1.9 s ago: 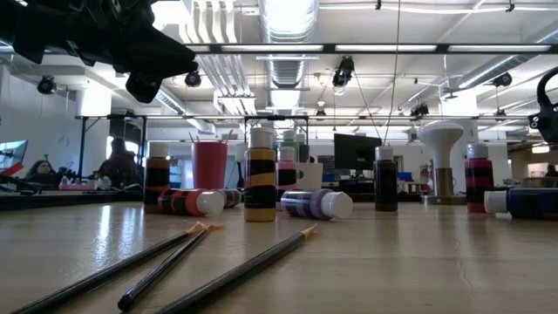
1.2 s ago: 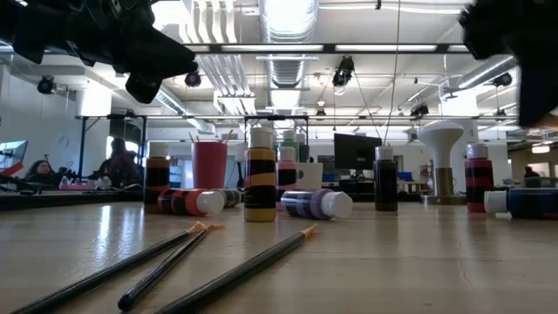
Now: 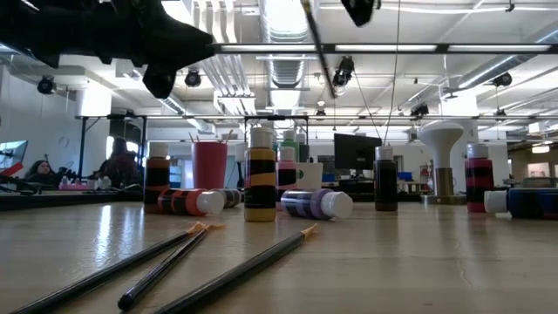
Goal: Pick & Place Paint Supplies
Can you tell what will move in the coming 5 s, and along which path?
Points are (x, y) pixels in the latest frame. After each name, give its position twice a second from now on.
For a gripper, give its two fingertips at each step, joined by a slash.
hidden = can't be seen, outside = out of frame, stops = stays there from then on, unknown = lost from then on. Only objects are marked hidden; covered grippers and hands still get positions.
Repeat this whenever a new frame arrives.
black paintbrush with orange bristles: (319, 44) (299, 47) (279, 50) (271, 51) (271, 51) (271, 61) (245, 67) (221, 50) (211, 77) (214, 110) (215, 133)
robot's left gripper: (214, 52)/(213, 40) (258, 26)/(255, 7) (268, 27)/outside (271, 4)/outside (285, 9)/outside (282, 2)/(281, 0) (260, 6)/(260, 5) (225, 1)/(225, 1) (217, 46)/(217, 46) (222, 79)/(223, 79) (225, 100)/(225, 99)
robot's right gripper: outside outside outside outside outside outside outside (328, 57)/(336, 61) (346, 80)/(353, 81) (353, 85)/(360, 85) (352, 85)/(360, 86)

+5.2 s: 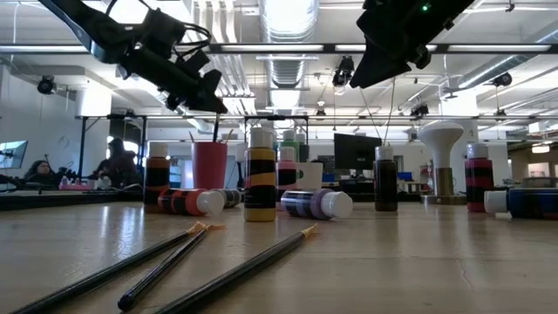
black paintbrush with orange bristles: (214, 141) (213, 151) (212, 156) stops
robot's left gripper: (225, 111)/(226, 110) (219, 123)/(220, 122) (218, 122)/(221, 122) (222, 77)/(224, 75) (225, 26)/(226, 22) (228, 13)/(228, 8) (211, 45)/(211, 40) (195, 37)/(194, 32) (170, 67)/(169, 61) (169, 102)/(165, 87) (184, 132)/(185, 113)
robot's right gripper: (352, 86)/(361, 86) (353, 88)/(360, 89) (353, 88)/(360, 89) (352, 88)/(361, 88) (353, 89)/(360, 89) (354, 89)/(359, 89) (355, 89)/(358, 89) (354, 91)/(357, 91) (348, 91)/(351, 94) (343, 39)/(335, 53) (355, 56)/(349, 64)

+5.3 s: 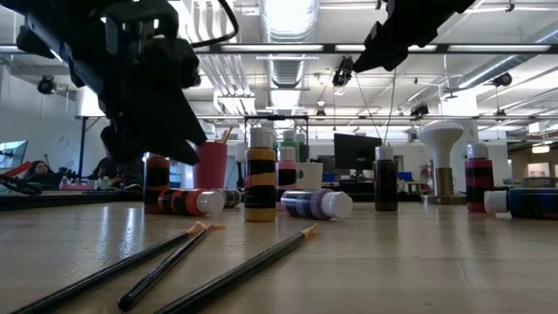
black paintbrush with wide orange bristles: (106, 273) (106, 273) (106, 273) (106, 273) (106, 273) (106, 273) (106, 273) (106, 261) (106, 216) (106, 233) (106, 233)
thin black paintbrush: (167, 263) (167, 263) (167, 263) (166, 263) (165, 258) (181, 249) (197, 238) (166, 232) (160, 272) (132, 271) (136, 275)
thick black paintbrush: (237, 274) (237, 274) (237, 274) (237, 274) (237, 274) (237, 274) (237, 274) (242, 274) (259, 274) stops
robot's left gripper: (194, 162)/(201, 142) (196, 210)/(213, 192) (199, 209)/(217, 190) (207, 222)/(228, 204) (205, 227)/(226, 216) (207, 229)/(228, 220) (205, 232)/(217, 228) (210, 225)/(210, 225) (232, 157)/(232, 156) (203, 56)/(203, 56) (195, 141)/(201, 136)

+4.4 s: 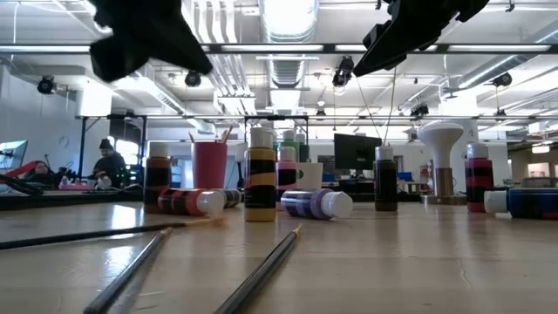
black paintbrush with wide orange bristles: (106, 233) (106, 233) (106, 233) (106, 233) (106, 233) (105, 224) (118, 155) (175, 44) (210, 53) (207, 81) (213, 103)
robot's left gripper: (209, 72)/(209, 72) (196, 113)/(199, 109) (199, 192)/(220, 184) (204, 219)/(227, 214) (205, 227)/(224, 223) (204, 231)/(205, 230) (201, 147)/(202, 147) (215, 1)/(215, 1) (229, 20)/(229, 20) (212, 54)/(212, 54) (219, 66)/(219, 66)
robot's right gripper: (364, 67)/(356, 74) (364, 68)/(356, 74) (364, 68)/(355, 76) (363, 68)/(355, 75) (362, 69)/(356, 74) (364, 68)/(355, 75) (363, 68)/(355, 75) (357, 71)/(351, 77) (344, 72)/(339, 78) (344, 73)/(339, 78) (338, 78)/(337, 81)

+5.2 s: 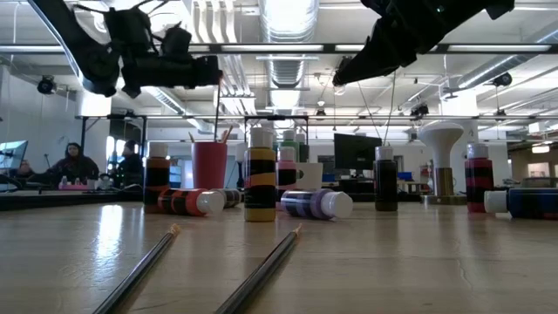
black paintbrush with wide orange bristles: (217, 112) (215, 139) (210, 153) (210, 157) stops
robot's left gripper: (222, 72)/(222, 72) (225, 100)/(225, 100) (220, 118)/(220, 118) (219, 128)/(220, 128) (214, 100)/(221, 100) (226, 58)/(228, 48) (223, 27)/(221, 10) (226, 57)/(225, 40) stops
robot's right gripper: (339, 80)/(338, 82) (339, 82)/(338, 85) (337, 87)/(337, 89) (337, 87)/(336, 89) (336, 85)/(336, 87) (324, 54)/(329, 55) (318, 43)/(322, 49) (318, 45)/(324, 51) (318, 64)/(323, 71) (304, 107)/(309, 109) (287, 133)/(296, 135)

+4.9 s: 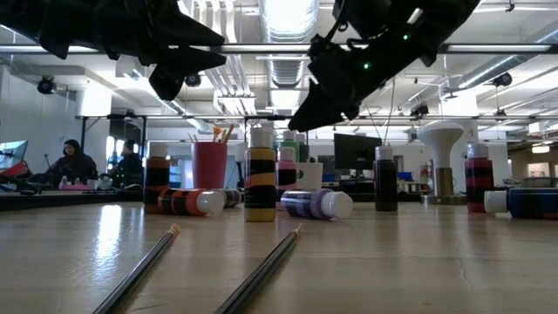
light pink paint bottle: (286, 179) (286, 179) (286, 179) (286, 179) (286, 179) (286, 179) (287, 179) (287, 179) (287, 178) (290, 163) (299, 126)
robot's right gripper: (288, 128)/(297, 130) (281, 152)/(293, 154) (277, 147)/(288, 150) (276, 146)/(288, 150) (275, 165)/(285, 166) (275, 166)/(286, 167) (277, 166)/(286, 167) (276, 166)/(287, 167) (273, 162)/(285, 163) (277, 160)/(284, 160) (290, 111)/(295, 113)

